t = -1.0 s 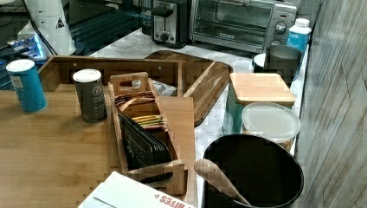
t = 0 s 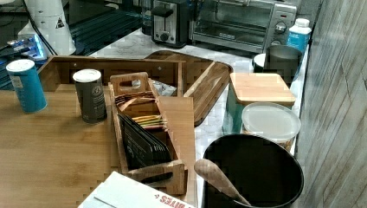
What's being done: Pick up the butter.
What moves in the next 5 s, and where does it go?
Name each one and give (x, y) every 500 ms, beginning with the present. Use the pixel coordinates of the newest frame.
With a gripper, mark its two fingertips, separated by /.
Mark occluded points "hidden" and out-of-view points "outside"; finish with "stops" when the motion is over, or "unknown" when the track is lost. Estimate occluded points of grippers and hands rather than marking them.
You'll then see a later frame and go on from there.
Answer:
black robot gripper: (193, 13)/(196, 21) (165, 26)/(168, 36) (138, 37)/(147, 48) (113, 47)/(137, 57) (88, 57)/(127, 65) (79, 70)/(117, 77) (71, 83)/(107, 89) (66, 92)/(101, 99) (65, 97)/(96, 107) (69, 100)/(90, 109) (74, 93)/(90, 101)

